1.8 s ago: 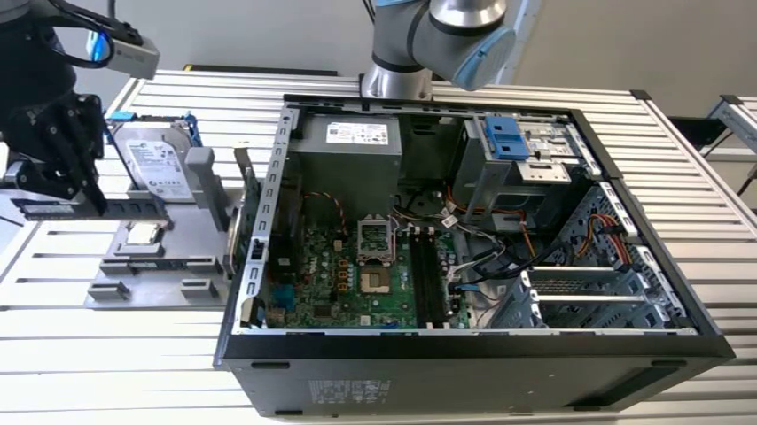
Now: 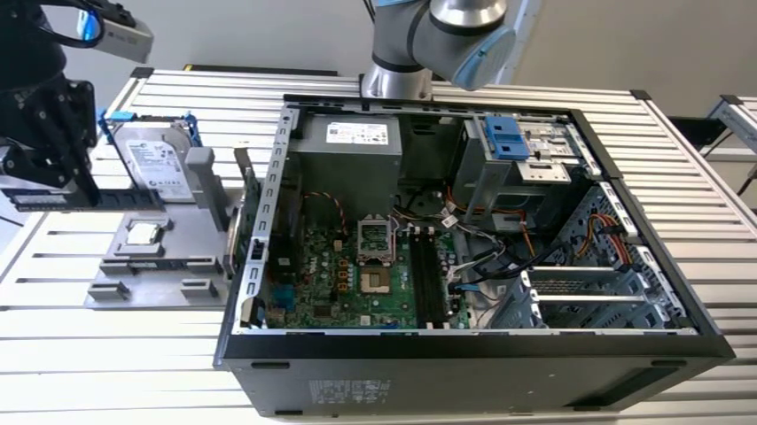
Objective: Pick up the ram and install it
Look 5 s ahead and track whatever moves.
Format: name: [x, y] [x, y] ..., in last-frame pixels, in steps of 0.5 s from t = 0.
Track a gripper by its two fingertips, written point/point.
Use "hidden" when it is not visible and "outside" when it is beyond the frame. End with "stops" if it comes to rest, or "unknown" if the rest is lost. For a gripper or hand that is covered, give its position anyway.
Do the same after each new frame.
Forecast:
RAM stick: [83, 199] [80, 197] [78, 194] [75, 191] [73, 189] [75, 189] [79, 189] [85, 189] [91, 189] [97, 189] [103, 189]
gripper: [88, 201]/[88, 201] [86, 198]/[86, 198] [83, 195]/[83, 195] [81, 192]/[81, 192] [80, 191]/[80, 191] [82, 191]/[82, 191] [86, 191]/[86, 191] [91, 191]/[91, 191] [96, 191]/[96, 191] [102, 191]/[102, 191] [109, 191]/[109, 191]

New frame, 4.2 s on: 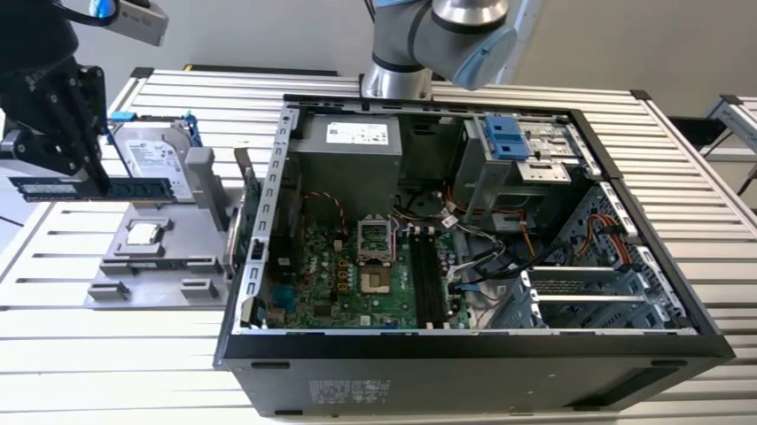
RAM stick: [93, 189] [99, 189] [106, 189] [112, 190] [122, 190] [132, 190] [142, 190] [153, 190] [163, 190] [173, 190] [183, 190]
gripper: [99, 191]/[99, 191] [105, 191]/[105, 191] [111, 191]/[111, 191] [118, 191]/[118, 191] [127, 191]/[127, 191] [137, 191]/[137, 191] [148, 192]/[148, 192] [159, 192]/[159, 192] [168, 192]/[168, 192] [178, 192]/[178, 192] [187, 192]/[187, 192]

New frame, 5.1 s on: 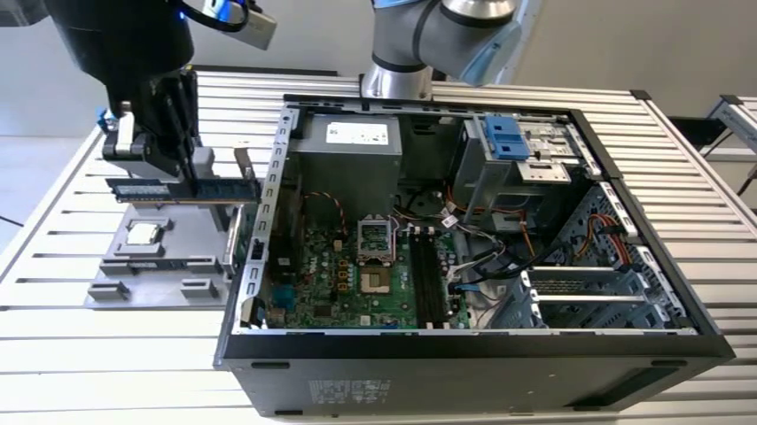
RAM stick: [184, 190] [192, 191] [200, 191] [209, 191] [218, 191] [226, 191] [233, 191] [241, 191] [248, 191] [254, 191] [260, 191]
gripper: [189, 192]/[189, 192] [197, 192]/[197, 192] [206, 192]/[206, 192] [215, 192]/[215, 192] [224, 193]/[224, 193] [233, 193]/[233, 193] [240, 193]/[240, 193] [248, 193]/[248, 193] [253, 193]/[253, 193] [259, 193]/[259, 193] [264, 193]/[264, 193]

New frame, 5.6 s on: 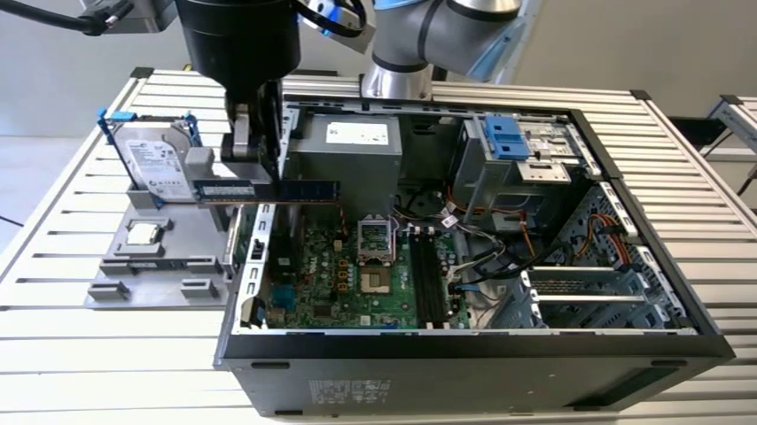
RAM stick: [267, 191] [273, 191] [280, 191] [287, 191] [293, 191] [300, 191] [307, 191] [314, 192] [320, 192] [326, 192] [332, 192]
gripper: [271, 193]/[271, 193] [277, 193]/[277, 193] [283, 193]/[283, 193] [290, 193]/[290, 193] [297, 193]/[297, 193] [304, 193]/[304, 193] [311, 194]/[311, 194] [318, 194]/[318, 194] [324, 194]/[324, 194] [331, 194]/[331, 194] [337, 194]/[337, 194]

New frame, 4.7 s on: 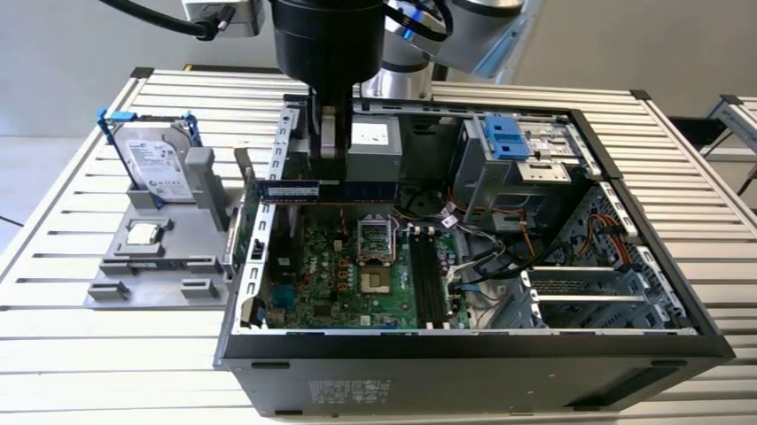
RAM stick: [329, 192] [335, 192] [340, 191] [343, 191] [346, 191] [351, 192] [355, 192] [359, 192] [363, 192] [371, 192] [379, 192]
gripper: [333, 194]/[333, 194] [339, 194]/[339, 194] [344, 194]/[344, 194] [347, 194]/[347, 194] [350, 194]/[350, 194] [354, 194]/[354, 194] [358, 194]/[358, 194] [362, 194]/[362, 194] [366, 194]/[366, 194] [374, 194]/[374, 194] [382, 194]/[382, 194]

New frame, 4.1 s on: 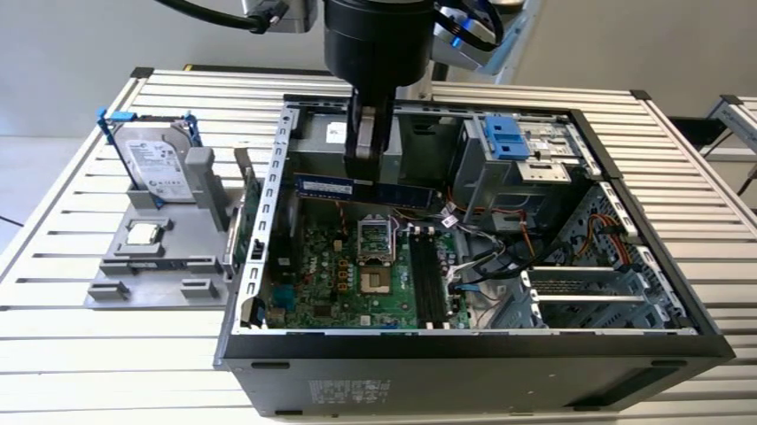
RAM stick: [364, 192] [372, 192] [381, 192] [389, 192] [397, 193] [407, 193] [417, 193] [428, 194] [437, 194] [445, 194] [453, 194]
gripper: [367, 194]/[367, 194] [376, 194]/[376, 194] [384, 194]/[384, 194] [392, 194]/[392, 194] [400, 195]/[400, 195] [410, 195]/[410, 195] [420, 195]/[420, 195] [430, 195]/[430, 195] [438, 195]/[438, 195] [446, 195]/[446, 195] [454, 195]/[454, 195]

